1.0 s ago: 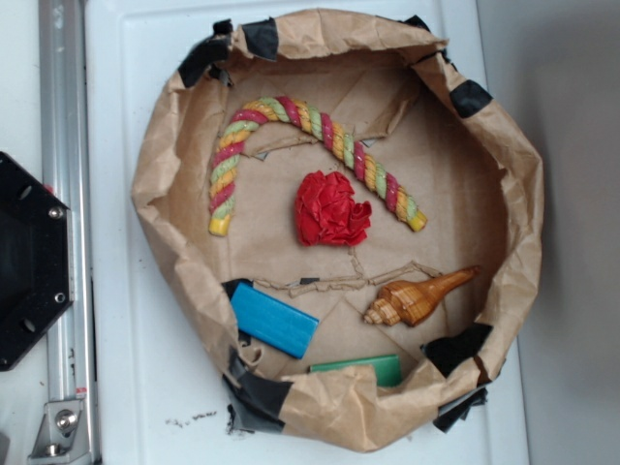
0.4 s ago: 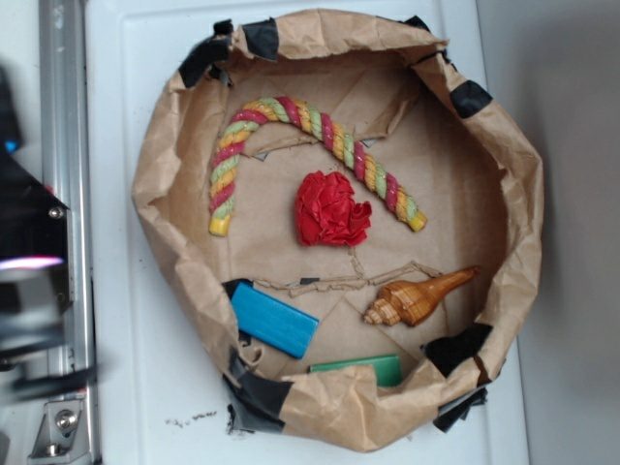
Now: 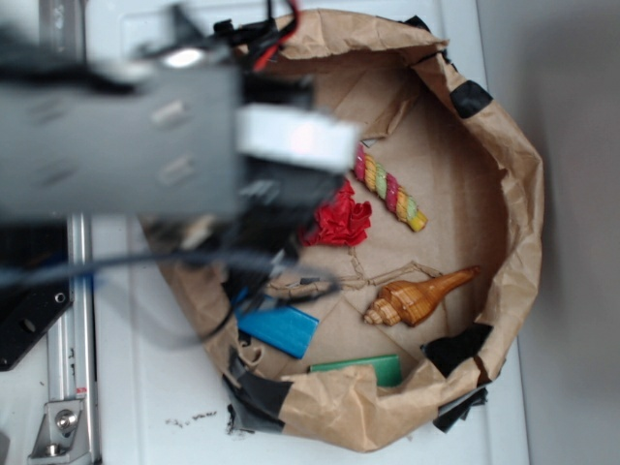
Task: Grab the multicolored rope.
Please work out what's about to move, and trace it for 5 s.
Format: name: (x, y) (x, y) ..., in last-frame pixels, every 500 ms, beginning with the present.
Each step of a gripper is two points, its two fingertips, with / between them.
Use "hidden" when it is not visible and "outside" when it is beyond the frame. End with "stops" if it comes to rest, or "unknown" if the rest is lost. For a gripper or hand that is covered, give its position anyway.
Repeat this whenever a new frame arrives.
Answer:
multicolored rope: (310, 131) (310, 131) (310, 131) (312, 130) (316, 127) (317, 130) (310, 143) stops
red crumpled paper: (331, 209) (331, 209) (331, 209) (368, 203) (392, 191) (394, 188) (376, 192) stops
black robot gripper: (240, 291)/(247, 179) (242, 231)/(253, 139) (271, 221)/(281, 131) (308, 213)/(329, 125) (329, 199)/(354, 111) (328, 196)/(346, 134) (293, 215)/(307, 140) (331, 239)/(339, 143) (310, 244)/(318, 140) (276, 204)/(300, 116) (285, 184)/(325, 105)

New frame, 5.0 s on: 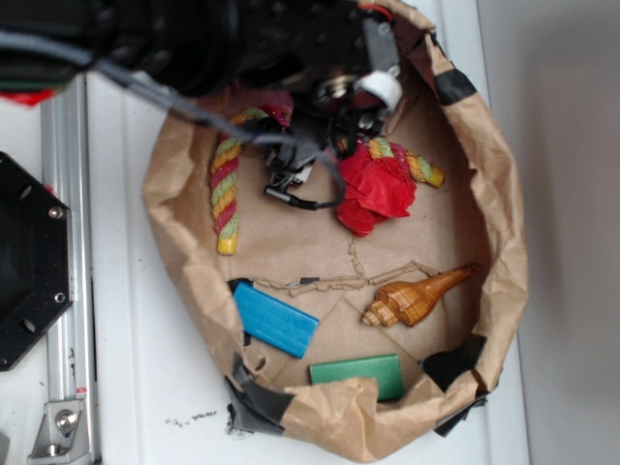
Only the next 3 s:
multicolored rope: (310, 141) (310, 136) (310, 131) (312, 132) (319, 145) (327, 157) (334, 170)
black robot gripper: (285, 184)/(325, 105) (299, 179)/(336, 101) (303, 181)/(333, 113) (306, 189)/(331, 123) (320, 215)/(338, 134) (335, 241)/(345, 144) (349, 266)/(353, 155)

